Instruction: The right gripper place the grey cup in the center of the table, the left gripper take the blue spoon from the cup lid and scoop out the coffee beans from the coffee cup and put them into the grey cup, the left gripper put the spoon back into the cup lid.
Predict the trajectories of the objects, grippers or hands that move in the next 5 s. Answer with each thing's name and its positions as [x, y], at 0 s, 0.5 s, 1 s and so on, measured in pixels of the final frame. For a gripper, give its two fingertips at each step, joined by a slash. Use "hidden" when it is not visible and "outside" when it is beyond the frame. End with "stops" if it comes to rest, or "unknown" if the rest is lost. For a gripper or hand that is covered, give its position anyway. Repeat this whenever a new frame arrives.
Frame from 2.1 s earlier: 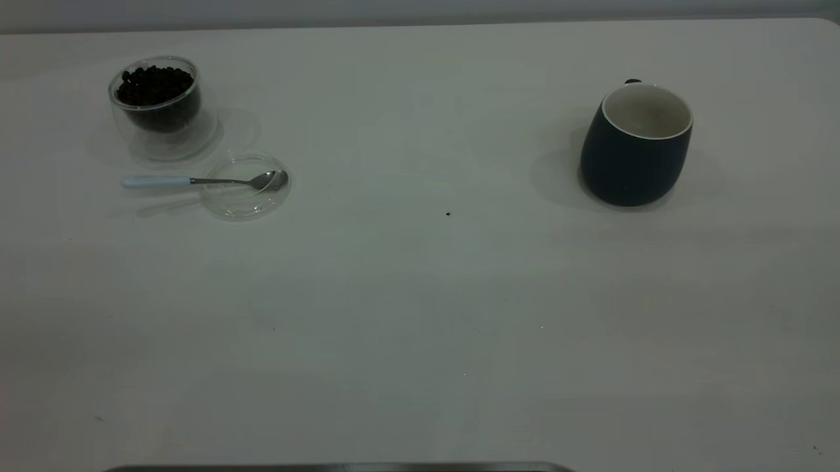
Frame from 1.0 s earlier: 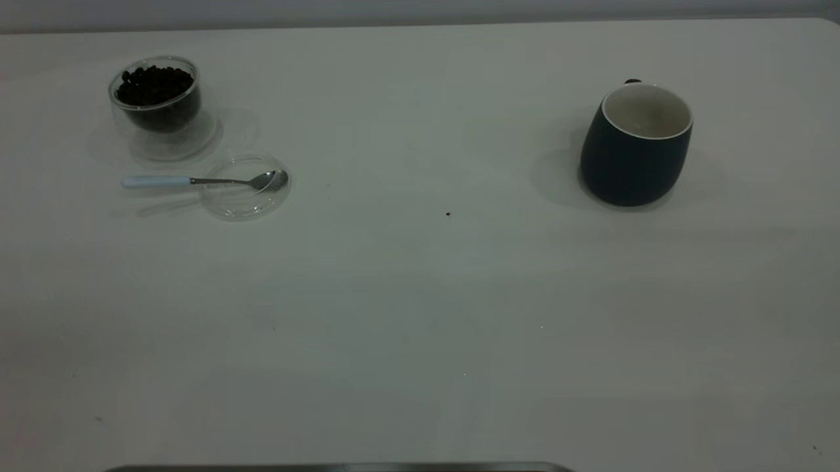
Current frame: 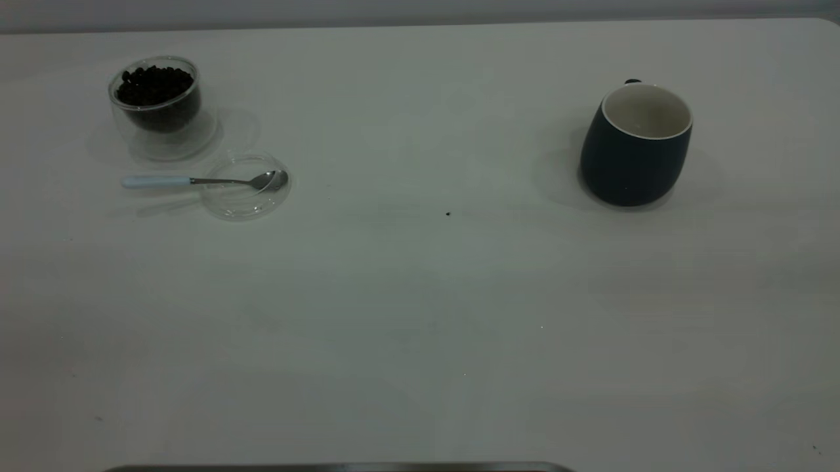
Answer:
dark grey mug: [637, 143] [637, 143] [637, 143] [637, 143] [576, 146] [467, 150] [393, 153] stops
robot's right gripper: outside outside outside [766, 165]/[763, 129] [668, 171]/[662, 135] [518, 187]/[509, 148] [424, 170]/[428, 127] outside outside outside outside

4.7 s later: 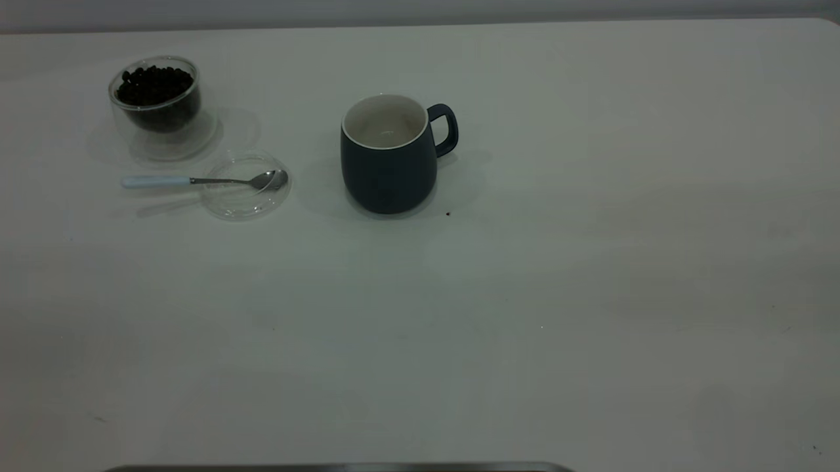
robot's left gripper: outside outside outside outside outside outside outside [67, 39]/outside [21, 185]/[36, 127] [64, 234]/[77, 185] [134, 232]/[147, 189]

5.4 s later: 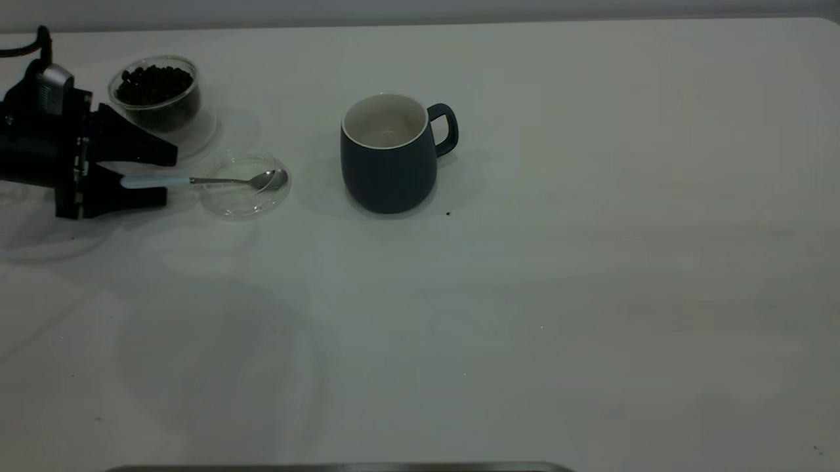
blue-handled spoon: [205, 181] [205, 179] [203, 177] [175, 161] [116, 89] [67, 39] [73, 55] [86, 74] [88, 87] [87, 97] [71, 96]
robot's left gripper: [165, 224]/[177, 183] [169, 213]/[174, 195] [169, 208]/[172, 199] [135, 198]/[137, 190] [59, 105]/[61, 98] [6, 50]/[12, 46] [34, 83]/[40, 80] [44, 88]/[49, 83] [45, 105]/[50, 99] [62, 129]/[67, 122] [22, 123]/[24, 114]

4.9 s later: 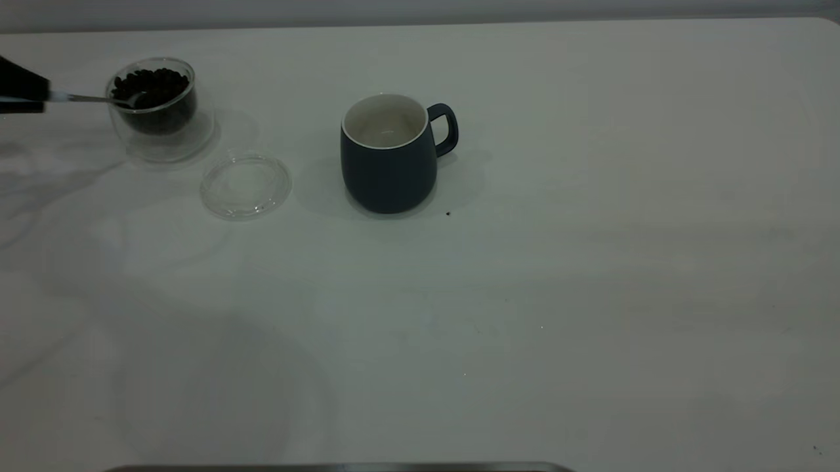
blue-handled spoon: [76, 98] [47, 86] [55, 91] [61, 79] [100, 54] [180, 38] [243, 49] [305, 59] [311, 57] [303, 52] [238, 76]
robot's left gripper: [37, 124]/[40, 116] outside outside [9, 124]/[9, 114] [37, 83]/[37, 72] [163, 62]/[164, 51] [262, 73]/[264, 62] [282, 81]/[284, 73] [278, 98]/[281, 96] [273, 80]/[274, 75] [194, 102]/[195, 93]

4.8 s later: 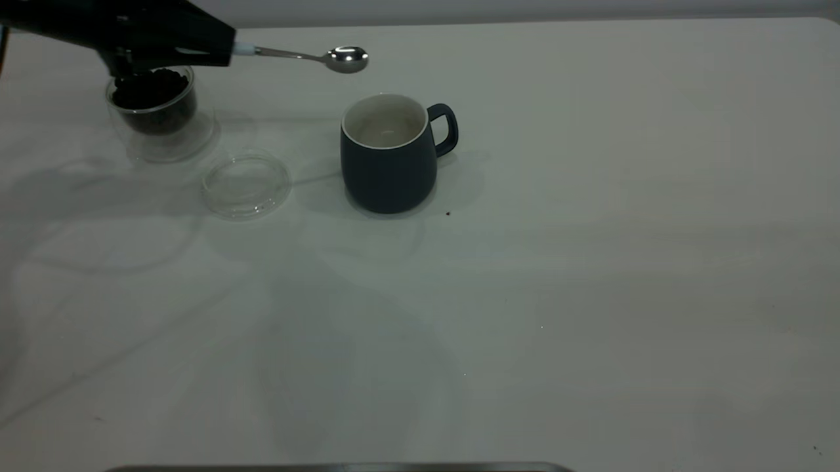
blue-handled spoon: [276, 52] [181, 110] [164, 147] [172, 171] [186, 185] [200, 184] [204, 184] stops
robot's left gripper: [232, 81]/[234, 72] [138, 150]/[138, 139] [124, 191]/[125, 181] [144, 228]/[145, 218] [157, 229]/[158, 219] [170, 226]/[172, 217] [166, 232]/[173, 200] [110, 182]/[124, 150] [2, 71]/[34, 40] outside outside

